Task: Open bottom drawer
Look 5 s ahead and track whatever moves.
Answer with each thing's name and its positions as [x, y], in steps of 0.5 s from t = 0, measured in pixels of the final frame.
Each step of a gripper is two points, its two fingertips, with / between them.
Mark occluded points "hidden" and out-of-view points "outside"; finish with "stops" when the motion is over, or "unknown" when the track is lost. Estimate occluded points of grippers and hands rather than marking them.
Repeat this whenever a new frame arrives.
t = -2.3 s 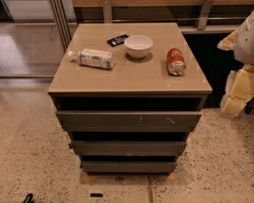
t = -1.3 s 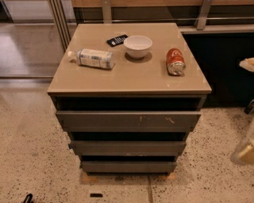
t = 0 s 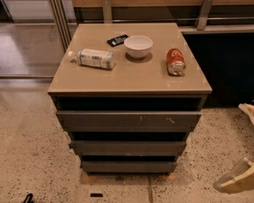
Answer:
robot gripper with yellow fingers: [239, 106]/[215, 186] [231, 131]/[199, 196] [218, 149]/[192, 191] [204, 162]/[193, 180] [200, 168]/[196, 174] [197, 170]/[196, 173] [194, 174]/[192, 177] [194, 171]/[192, 174] [191, 170]/[189, 172] [185, 176]/[183, 179] [185, 178]/[183, 180]

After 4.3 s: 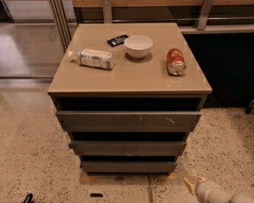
robot gripper with yellow fingers: [185, 176]/[183, 178] [185, 177]/[183, 180] [178, 181]/[176, 184] [171, 185]/[169, 188] [167, 184]/[165, 187] [164, 181]/[163, 183] [162, 171]/[160, 173] [161, 163]/[159, 165] [160, 157]/[158, 159] stops

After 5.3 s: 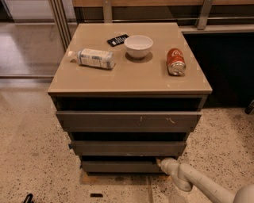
robot gripper with yellow fingers: [158, 157]/[156, 160] [157, 158]/[156, 161] [156, 159]/[156, 162] [157, 161]/[157, 163] [159, 165]/[159, 167] [160, 167]/[160, 170] [159, 166]/[159, 169] [160, 165]/[160, 167] [159, 165]/[159, 167] stops

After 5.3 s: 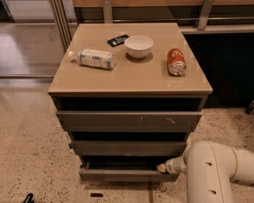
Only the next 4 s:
gray drawer: [129, 170] [129, 171] [129, 173] [129, 177] [129, 180] stops
robot gripper with yellow fingers: [157, 166]/[158, 169] [158, 168]/[158, 171] [161, 173]/[162, 176] [164, 180]/[164, 182] [166, 185]/[166, 188] [167, 185]/[167, 187] [168, 171]/[168, 174] [167, 171]/[167, 174] [166, 171]/[166, 174]

